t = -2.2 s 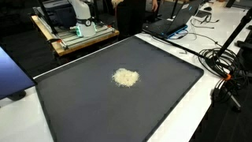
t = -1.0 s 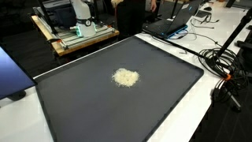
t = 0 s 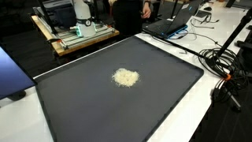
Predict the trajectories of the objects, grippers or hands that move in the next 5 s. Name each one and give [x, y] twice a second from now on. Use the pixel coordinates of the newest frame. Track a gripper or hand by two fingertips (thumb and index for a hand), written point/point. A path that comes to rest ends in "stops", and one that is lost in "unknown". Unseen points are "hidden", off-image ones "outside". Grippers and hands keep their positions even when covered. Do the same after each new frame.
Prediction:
human hand on the right: [143, 14]/[143, 17] [132, 4]/[133, 7] [133, 1]/[135, 3] [136, 0]/[138, 2] outside [145, 13]/[147, 16] [151, 9]/[153, 11] [149, 7]/[151, 9] [148, 6]/[150, 8] outside outside
human hand on the left: outside outside outside outside outside outside [122, 4]/[119, 10] outside outside outside [126, 6]/[123, 13]
gripper: outside outside outside outside outside outside outside outside outside [149, 19]/[149, 19] [149, 38]/[150, 38]

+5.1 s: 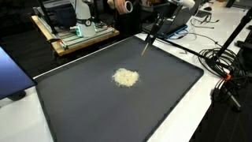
thin wooden stick: [146, 48] [145, 53] [144, 58] [143, 63] [142, 66] [138, 70] [132, 73] [129, 75] [127, 77] [123, 81] [119, 81]
gripper: [149, 42]/[149, 41] [147, 47]/[148, 46] [148, 49]/[148, 48] [146, 58]/[147, 58] [145, 62]/[146, 61] [139, 66]/[141, 64] [131, 70]/[132, 68] [126, 72]/[128, 70] [125, 72]/[126, 71] [115, 79]/[117, 77] [114, 75]/[116, 73]

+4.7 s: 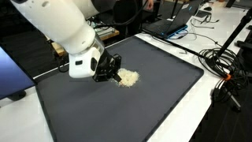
thin wooden stick: [121, 83] [119, 79] [117, 76] [115, 73] [116, 69] [117, 65] [118, 61] [119, 59] [120, 56] [122, 55] [126, 52]
gripper: [115, 79]/[116, 77] [114, 72]/[115, 71] [110, 71]/[112, 69] [108, 69]/[110, 67] [108, 63]/[109, 62] [112, 57]/[113, 56] [114, 55]/[116, 54] [116, 52]/[118, 51] [118, 49]/[119, 49] [121, 48]/[122, 47] [126, 46]/[127, 45]

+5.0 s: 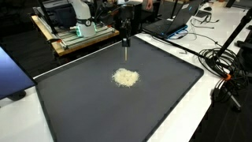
thin wooden stick: [126, 52] [129, 51] [130, 50] [133, 49] [140, 48] [145, 50] [149, 53] [150, 56] [147, 59] [140, 61] [135, 61]
gripper: [126, 46]/[127, 45] [130, 44]/[130, 44] [130, 44]/[130, 44] [135, 41]/[134, 41] [142, 41]/[141, 41] [149, 43]/[148, 44] [153, 47]/[152, 46] [154, 49]/[153, 49] [149, 53]/[149, 52] [142, 55]/[142, 54] [133, 55]/[133, 54]

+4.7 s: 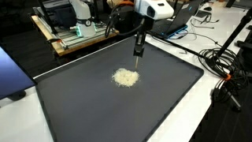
thin wooden stick: [137, 62] [133, 60] [128, 63] [123, 67] [119, 70] [119, 73] [119, 74] [119, 74] [118, 72] [116, 67] [118, 67]
gripper: [137, 56]/[138, 54] [132, 55]/[132, 53] [129, 56]/[130, 55] [122, 62]/[123, 61] [118, 67]/[119, 65] [117, 69]/[118, 68] [117, 69]/[118, 68] [117, 69]/[118, 68] [117, 69]/[118, 67] [114, 62]/[115, 61] [112, 58]/[114, 56]

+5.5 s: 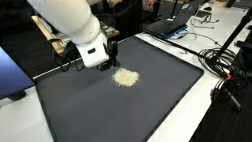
thin wooden stick: [120, 68] [119, 76] [118, 78] [116, 75] [113, 70] [113, 65] [115, 60] [118, 57] [119, 57] [117, 58] [121, 53]
gripper: [114, 66]/[115, 64] [112, 74]/[113, 72] [112, 77]/[113, 75] [107, 73]/[109, 71] [106, 66]/[107, 64] [103, 62]/[105, 60] [109, 55]/[110, 54] [114, 51]/[115, 50] [116, 51]/[117, 50] [115, 52]/[116, 52] [121, 45]/[122, 45]

